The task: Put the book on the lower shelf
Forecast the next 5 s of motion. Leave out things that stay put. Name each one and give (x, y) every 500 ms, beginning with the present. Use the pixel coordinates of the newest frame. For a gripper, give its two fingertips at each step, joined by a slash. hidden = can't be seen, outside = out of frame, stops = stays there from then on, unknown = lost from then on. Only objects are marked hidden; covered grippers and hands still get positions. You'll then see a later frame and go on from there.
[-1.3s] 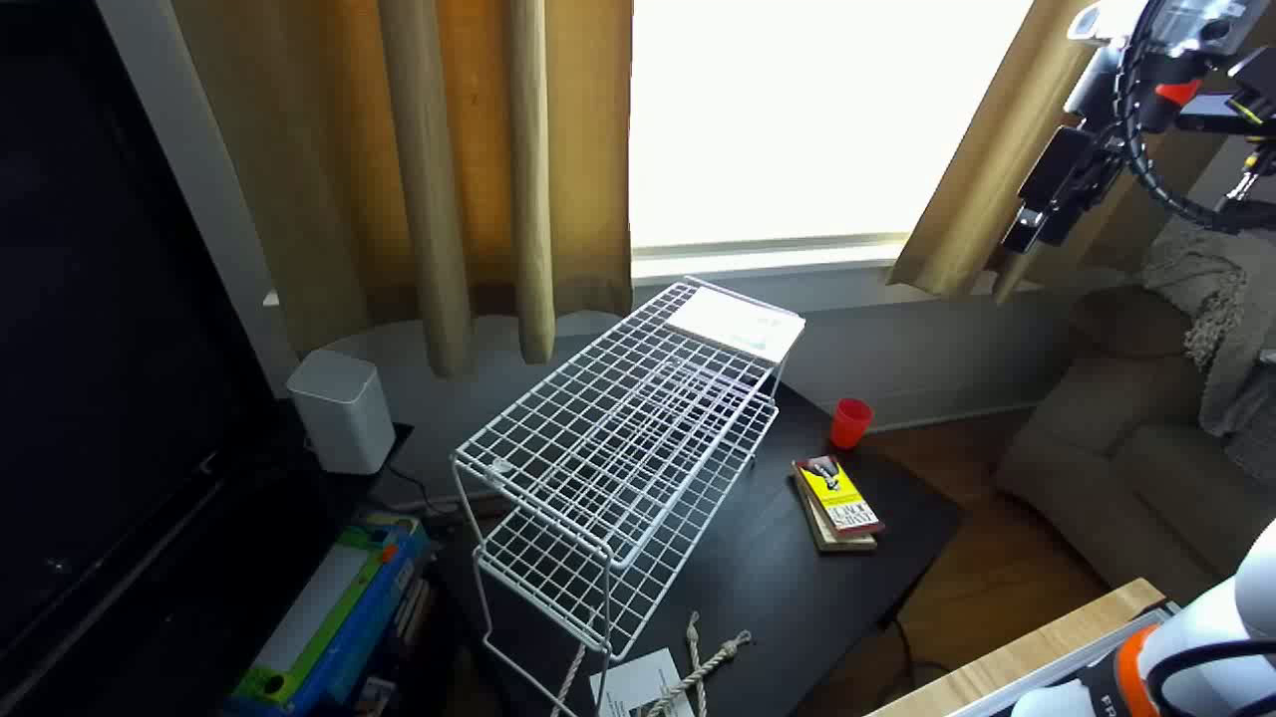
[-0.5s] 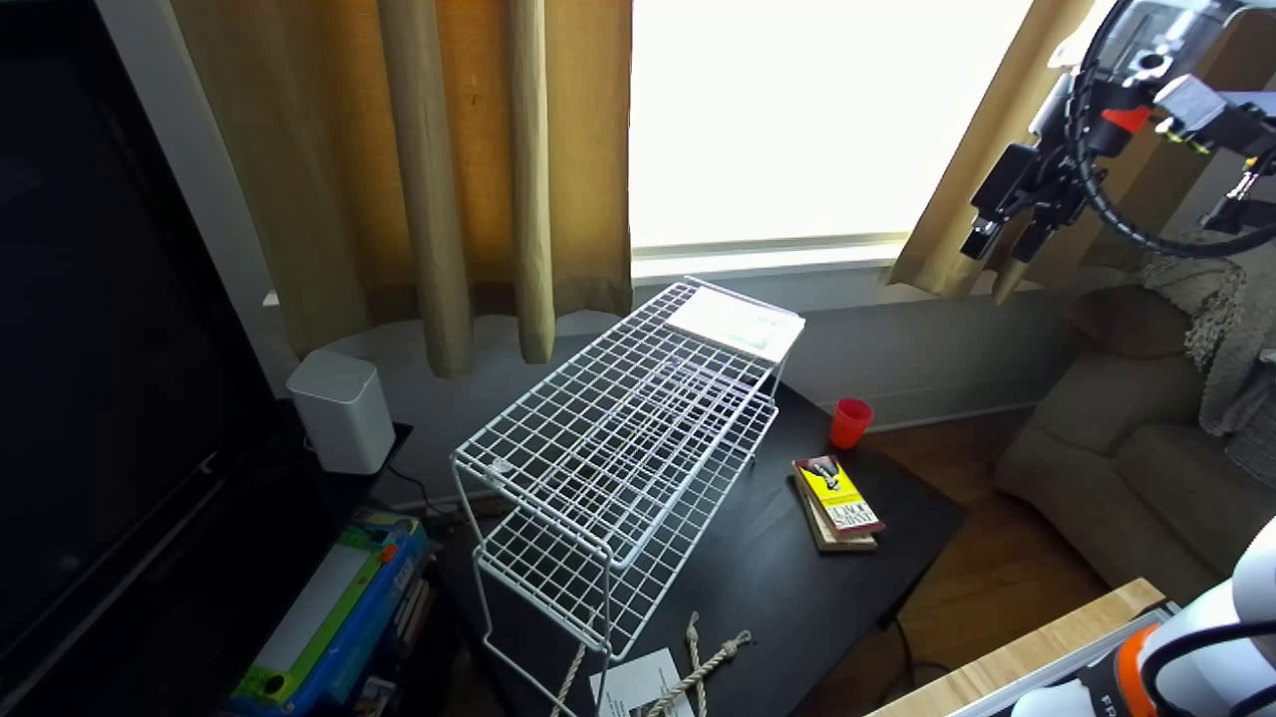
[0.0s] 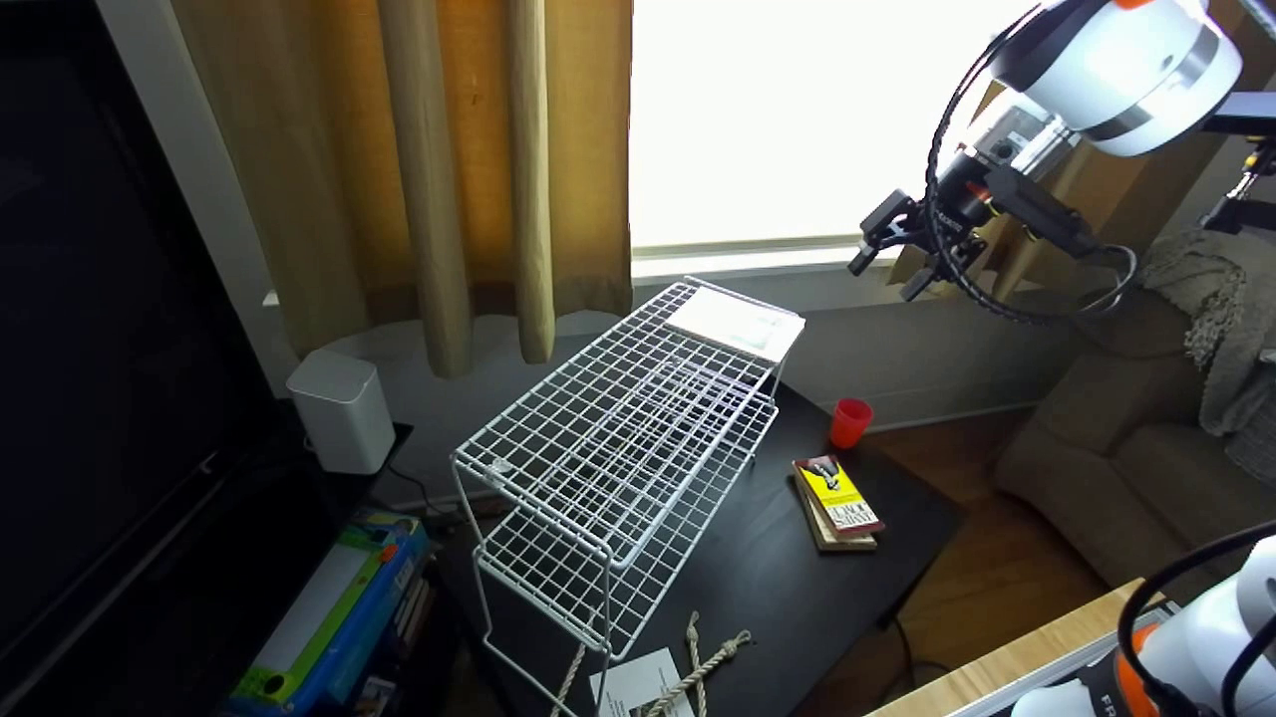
gripper: (903, 298)/(856, 276) (870, 310)/(825, 283) (854, 332)/(814, 293) (821, 357)/(788, 315) (798, 371)/(769, 330) (779, 364)/(765, 342) (780, 363)/(768, 344) (788, 366)/(771, 338) (786, 360)/(776, 344) (787, 360)/(777, 344) (804, 367)/(787, 342)

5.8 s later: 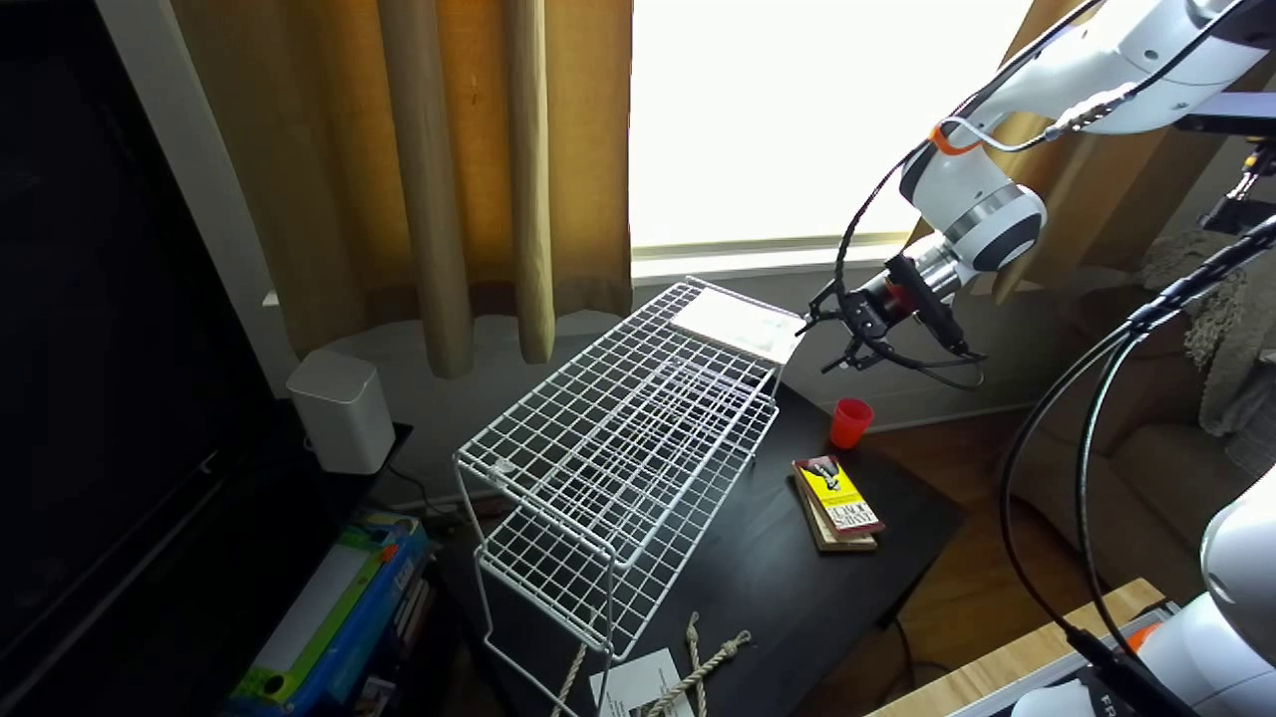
white illustrated book: (738, 325) (739, 325) (741, 325) (748, 327) (754, 327) (754, 327) (754, 327) (754, 327) (754, 327) (761, 328) (772, 330)
gripper: (822, 373)/(798, 342) (814, 355)/(776, 316) (802, 363)/(756, 337) (812, 361)/(762, 341) (820, 362)/(770, 340) (823, 373)/(779, 342) (820, 374)/(786, 335) (798, 374)/(779, 342) (787, 360)/(781, 348) (796, 363)/(791, 350) (813, 365)/(807, 350)

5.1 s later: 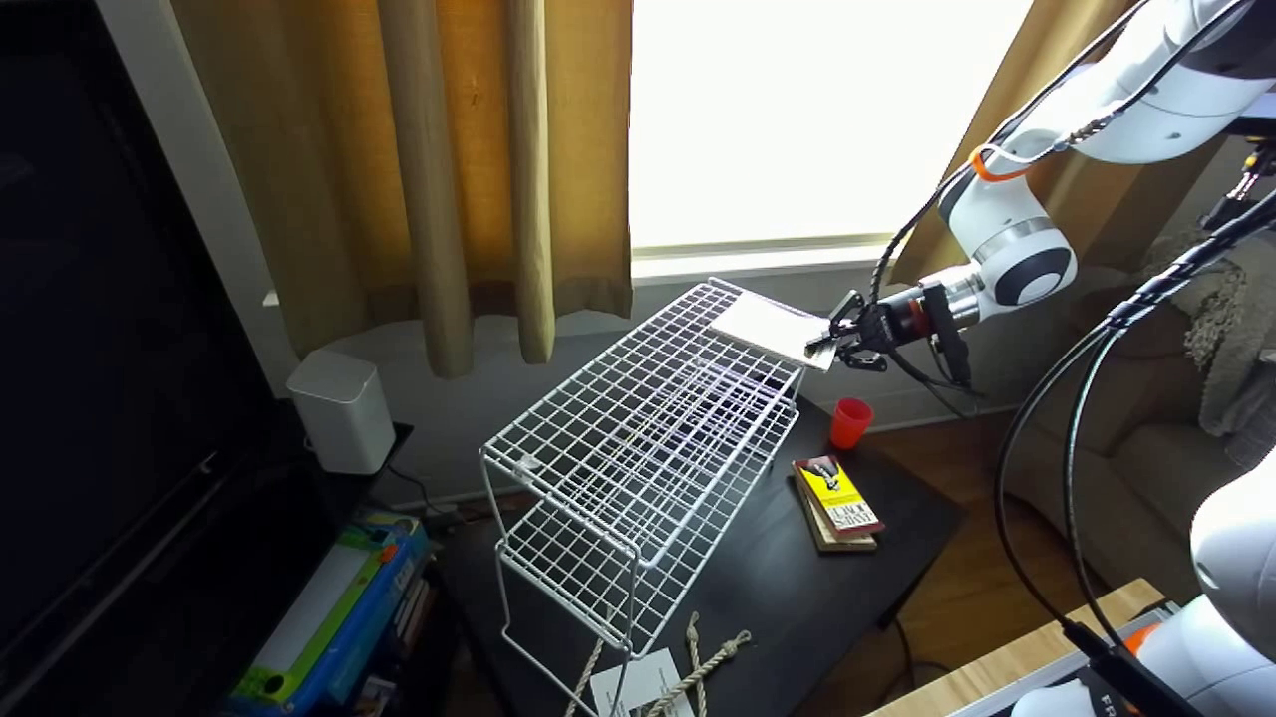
white illustrated book: (776, 331) (782, 332) (796, 339) (823, 366) (853, 402) (876, 432) (854, 416) (820, 403) (791, 405) (762, 406) (755, 414)
gripper: (814, 363)/(809, 351) (826, 365)/(818, 347) (836, 358)/(834, 352) (874, 389)/(872, 384) (907, 419)/(907, 414) (943, 450)/(943, 445) (911, 430)/(910, 425) (858, 418)/(855, 412) (811, 417)/(808, 412) (805, 428)/(789, 409) (826, 440)/(791, 403)

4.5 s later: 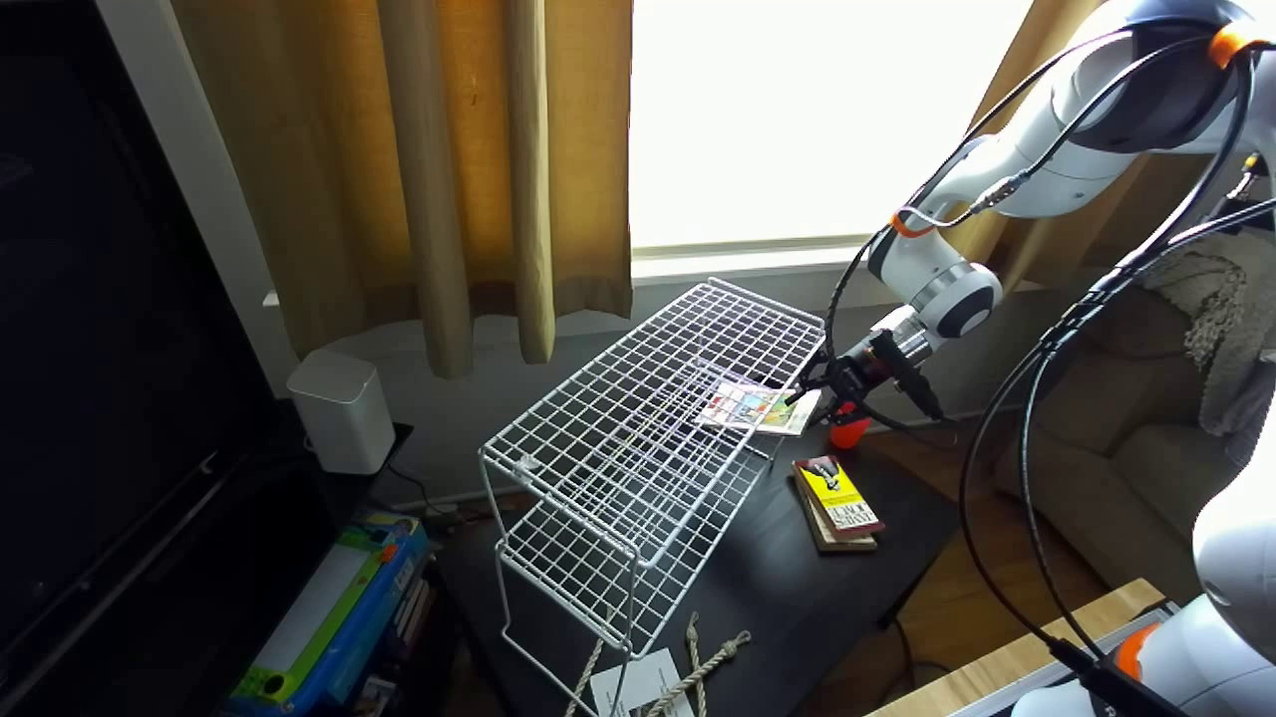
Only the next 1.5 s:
gripper: (806, 428)/(789, 409) (827, 441)/(792, 403) (876, 448)/(832, 417) (926, 411)/(879, 379)

